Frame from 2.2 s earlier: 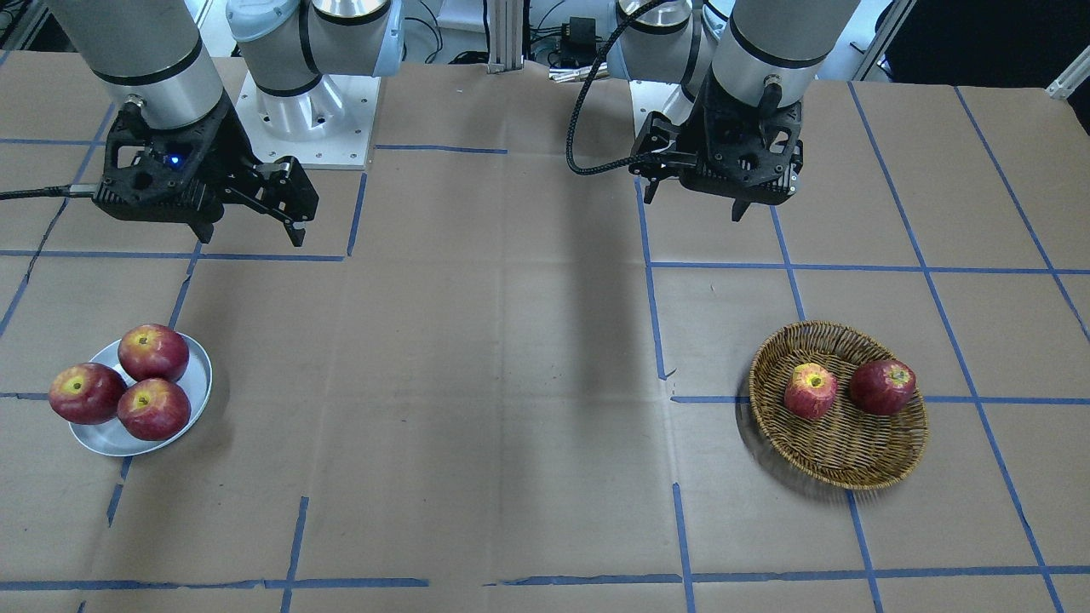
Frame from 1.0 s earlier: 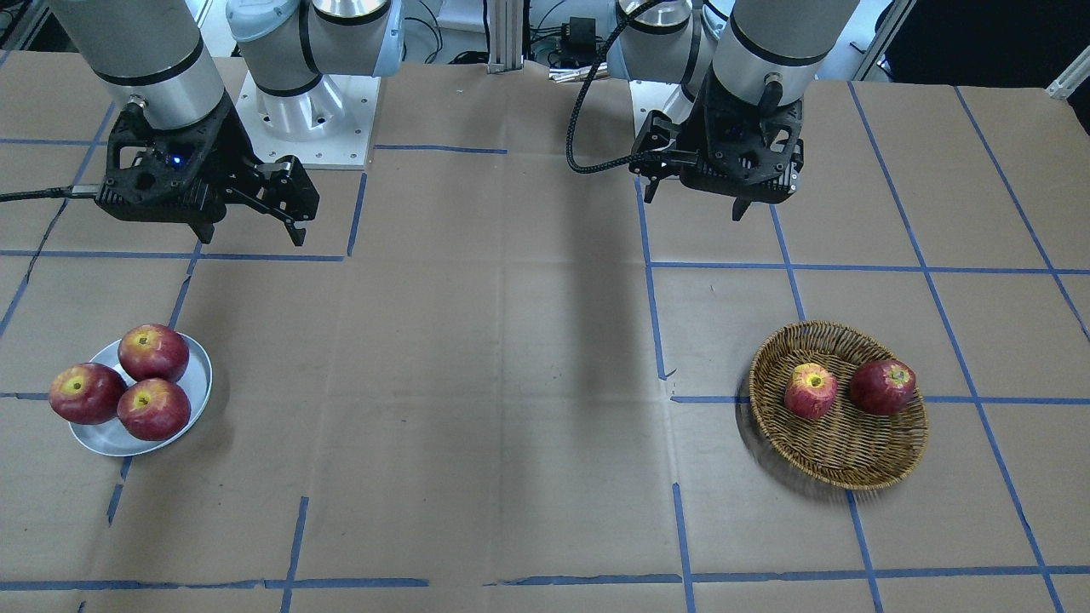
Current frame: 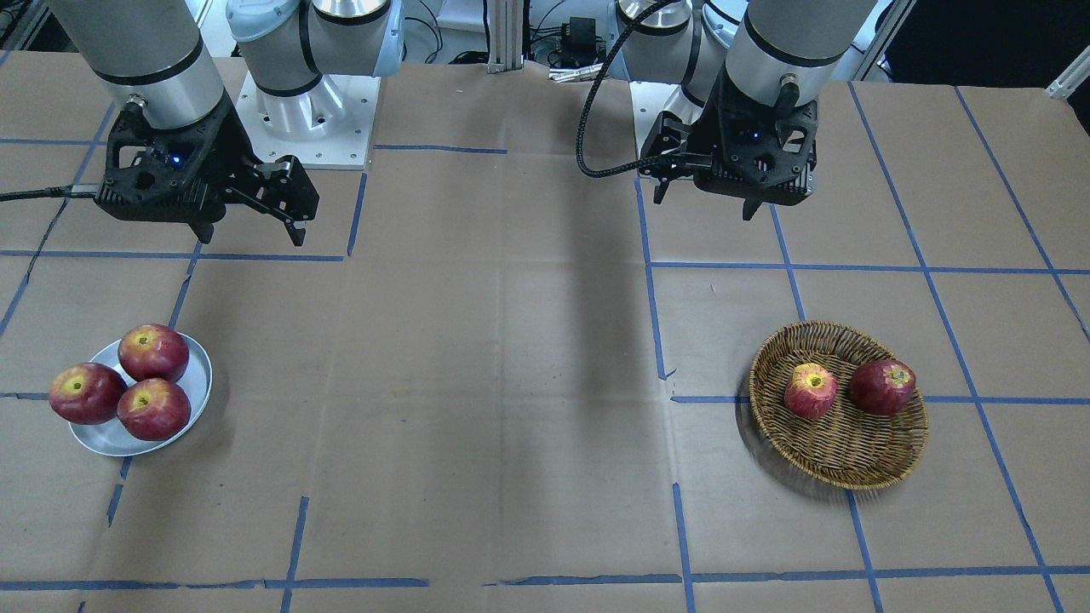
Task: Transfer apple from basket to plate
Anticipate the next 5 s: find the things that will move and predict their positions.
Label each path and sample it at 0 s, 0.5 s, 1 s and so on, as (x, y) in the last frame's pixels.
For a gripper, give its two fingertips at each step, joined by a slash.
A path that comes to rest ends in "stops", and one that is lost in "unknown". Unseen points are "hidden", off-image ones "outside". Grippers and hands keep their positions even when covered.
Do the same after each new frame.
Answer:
red-yellow apple: (811, 390) (811, 390) (811, 390) (811, 390) (811, 390) (811, 390) (811, 390) (811, 390) (811, 390) (814, 394) (754, 392)
robot's left gripper: (742, 215)/(662, 200) (779, 247)/(704, 235) (837, 336)/(771, 308) (872, 386)/(813, 353) (861, 391)/(804, 360) (844, 393)/(790, 362) (839, 400)/(786, 371) (833, 403)/(783, 374) (832, 405)/(784, 378) (823, 403)/(792, 386) (812, 407)/(777, 391)

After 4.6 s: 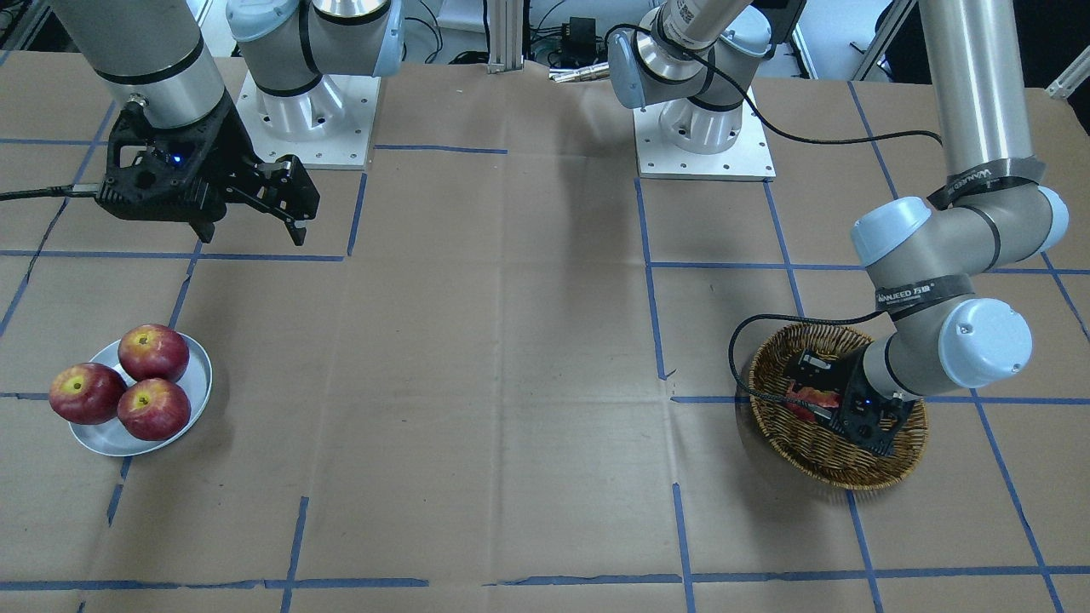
red-yellow apple: (814, 395) (744, 392) (650, 387) (535, 381) (505, 386) stops
robot's left gripper: (824, 403)/(793, 386) (804, 406)/(769, 390) (666, 385)/(626, 379) (542, 389)/(505, 384) (523, 390)/(488, 385) (519, 390)/(485, 385) (519, 389)/(477, 382) (532, 371)/(469, 361) (596, 282)/(522, 272) (650, 227)/(571, 210) (713, 227)/(632, 213)
robot's right gripper: (298, 238)/(215, 236) (299, 238)/(215, 236) (299, 238)/(215, 236) (299, 238)/(215, 236) (299, 238)/(215, 236) (298, 238)/(215, 236) (299, 238)/(215, 236) (298, 238)/(215, 236) (299, 239)/(216, 237) (299, 240)/(216, 238) (322, 254)/(239, 253)

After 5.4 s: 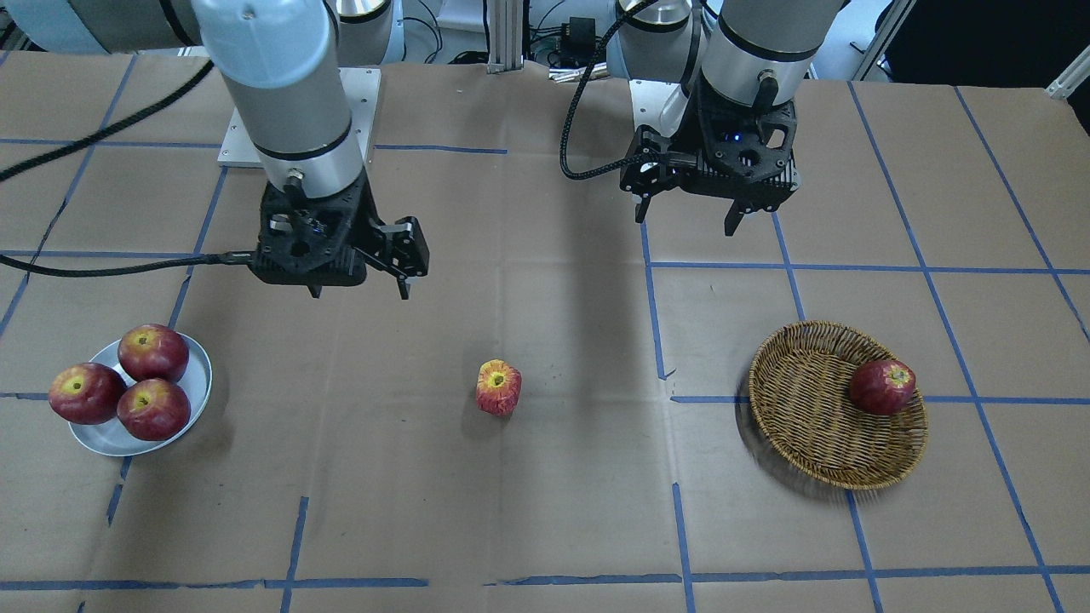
red-yellow apple: (499, 388) (499, 388) (499, 388) hidden hidden hidden (242, 329) (90, 317) (89, 365) (93, 376) (100, 371)
robot's right gripper: (404, 291)/(325, 290) (493, 345)/(421, 341) (530, 386)/(465, 382) (529, 397)/(469, 393) (516, 398)/(478, 395) (466, 369)/(427, 366) (253, 329)/(209, 329) (127, 327)/(84, 328) (119, 380)/(78, 383) (128, 388)/(88, 391) (131, 385)/(91, 388)

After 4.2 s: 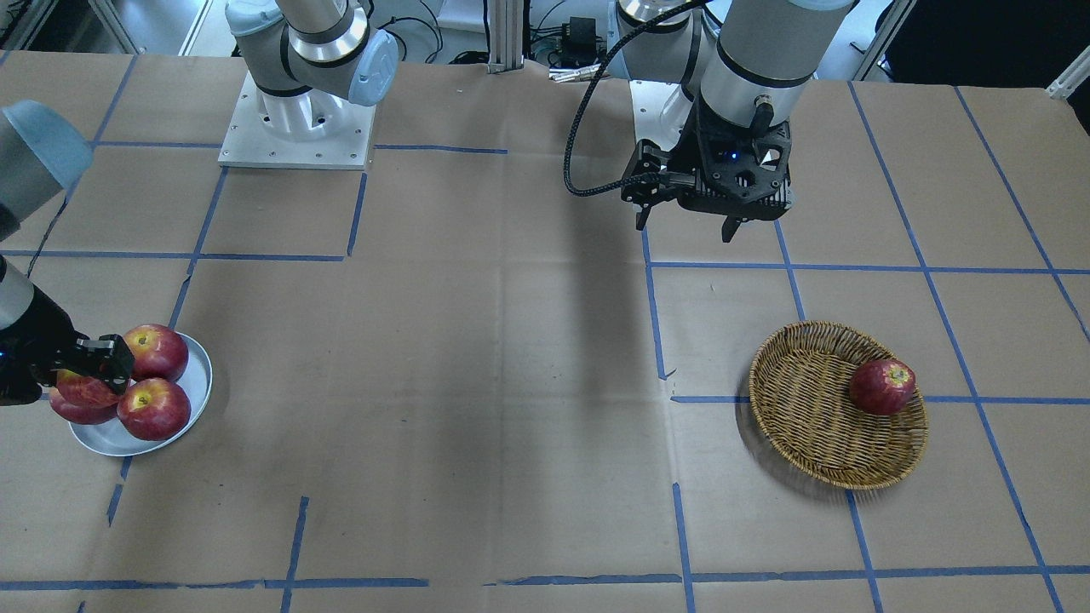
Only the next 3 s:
red-yellow apple: (89, 380) (95, 375) (102, 370) (109, 365) stops
robot's right gripper: (123, 388)/(83, 391) (128, 387)/(89, 390) (134, 383)/(87, 387) (127, 367)/(52, 372) (151, 298)/(66, 303) (260, 235)/(176, 233) (301, 217)/(217, 211)

